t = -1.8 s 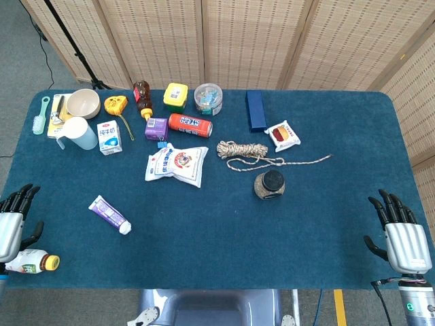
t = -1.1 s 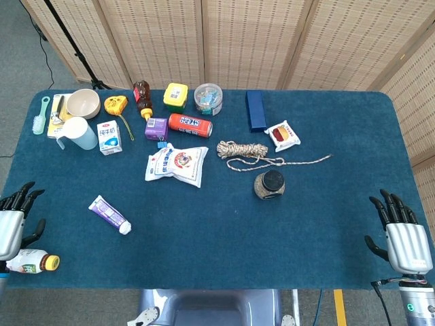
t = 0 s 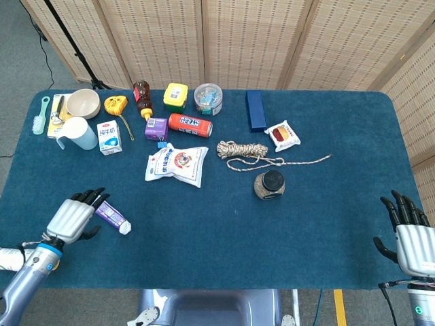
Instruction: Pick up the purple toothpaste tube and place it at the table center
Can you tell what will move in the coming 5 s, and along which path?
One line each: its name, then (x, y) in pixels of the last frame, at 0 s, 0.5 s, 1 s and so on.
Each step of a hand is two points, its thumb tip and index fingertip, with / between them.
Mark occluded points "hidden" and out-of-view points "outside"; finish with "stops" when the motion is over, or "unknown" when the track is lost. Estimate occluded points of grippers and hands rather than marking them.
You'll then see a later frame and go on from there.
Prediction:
purple toothpaste tube: (110, 215) (110, 215) (113, 213) (117, 209) (118, 209) (118, 209) (118, 209) (117, 210) (122, 209) (125, 202) (135, 198)
left robot hand: (99, 227)/(109, 195) (108, 230)/(117, 197) (121, 226)/(131, 194) (133, 217)/(143, 185) (131, 218)/(137, 192) (128, 220)/(131, 198) (127, 218)/(130, 199) (125, 217)/(130, 200) (130, 215)/(134, 199) (132, 209)/(138, 194) (141, 205)/(149, 190)
right robot hand: (376, 238)/(381, 198) (379, 240)/(385, 199) (385, 243)/(394, 202) (386, 243)/(396, 203) (386, 244)/(397, 203) (388, 244)/(400, 203) (389, 243)/(400, 202) (387, 241)/(398, 201) (382, 239)/(393, 199) (367, 231)/(375, 190) (339, 227)/(342, 187)

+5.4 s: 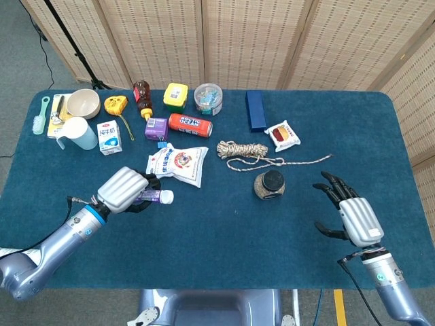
purple toothpaste tube: (144, 196) (163, 192) (179, 193) (187, 193) (193, 192) (198, 192) (202, 192) (204, 192) stops
left robot hand: (150, 202)/(158, 187) (169, 199)/(177, 185) (184, 199)/(193, 185) (192, 198)/(201, 185) (198, 198)/(208, 185) (202, 198)/(212, 185) (206, 198)/(215, 185) (208, 198)/(217, 185) stops
right robot hand: (315, 223)/(313, 185) (283, 228)/(275, 192) (278, 225)/(266, 183) (270, 224)/(260, 183) (262, 226)/(248, 185) (251, 226)/(236, 186) (245, 230)/(228, 190) (242, 233)/(224, 195) (241, 234)/(223, 198) (239, 234)/(221, 200) (241, 235)/(222, 202)

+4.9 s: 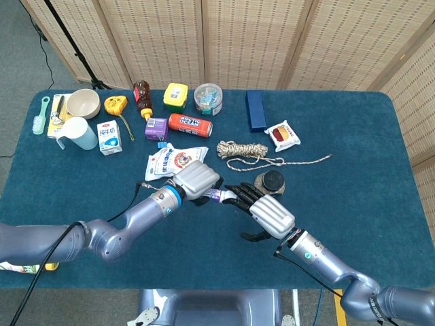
purple toothpaste tube: (207, 193) (206, 191) (204, 190) (201, 190) (199, 189) (200, 185) (202, 182) (205, 185) (210, 186) (218, 186) (225, 185)
left robot hand: (210, 198)/(220, 185) (209, 197)/(218, 183) (209, 196)/(218, 182) (205, 195)/(215, 182) (203, 194)/(213, 181) (204, 191)/(213, 177) (205, 188)/(215, 175) (208, 190)/(218, 176) (214, 192)/(223, 178) (222, 192)/(231, 178) (229, 191)/(239, 177)
right robot hand: (241, 235)/(222, 202) (241, 236)/(222, 203) (241, 235)/(223, 203) (247, 231)/(232, 197) (255, 223)/(247, 177) (260, 214)/(263, 165) (271, 194)/(278, 154) (280, 175)/(282, 143) (285, 159)/(285, 139) (282, 153)/(280, 134) (275, 153)/(272, 133)

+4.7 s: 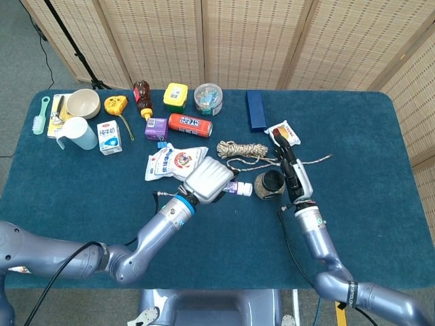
purple toothpaste tube: (222, 186) (228, 185) (231, 183) (234, 181) (236, 181) (236, 181) (236, 181) (235, 181) (233, 183) (226, 186) (209, 190)
left robot hand: (225, 192)/(235, 178) (231, 191)/(241, 177) (235, 189)/(245, 175) (239, 188)/(248, 173) (241, 188)/(251, 173) (242, 188)/(252, 173) (242, 188)/(252, 173) (242, 188)/(252, 172) (240, 189)/(250, 174) (232, 192)/(243, 177) (215, 196)/(227, 181)
right robot hand: (279, 152)/(275, 132) (273, 153)/(271, 134) (269, 153)/(267, 133) (264, 152)/(262, 132) (260, 150)/(258, 131) (258, 152)/(256, 131) (257, 153)/(255, 131) (255, 154)/(254, 131) (255, 155)/(254, 132) (261, 153)/(260, 130) (273, 149)/(275, 125)

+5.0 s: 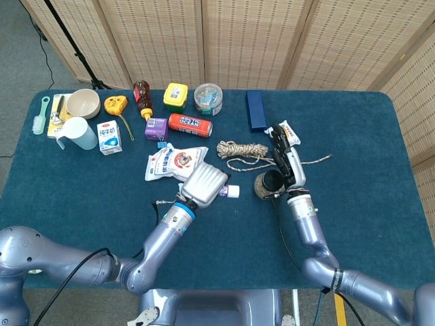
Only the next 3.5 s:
purple toothpaste tube: (209, 190) (208, 196) (223, 204) stops
left robot hand: (215, 196)/(227, 181) (212, 199)/(223, 183) (210, 195)/(226, 172) (166, 184)/(181, 157) (94, 187)/(106, 173) (57, 202)/(69, 192) (42, 213)/(55, 202) (46, 213)/(58, 202)
right robot hand: (273, 149)/(275, 125) (282, 148)/(285, 122) (288, 148)/(292, 121) (280, 157)/(295, 121) (299, 179)/(315, 133) (326, 200)/(335, 155) (343, 214)/(347, 171) (344, 217)/(348, 175)

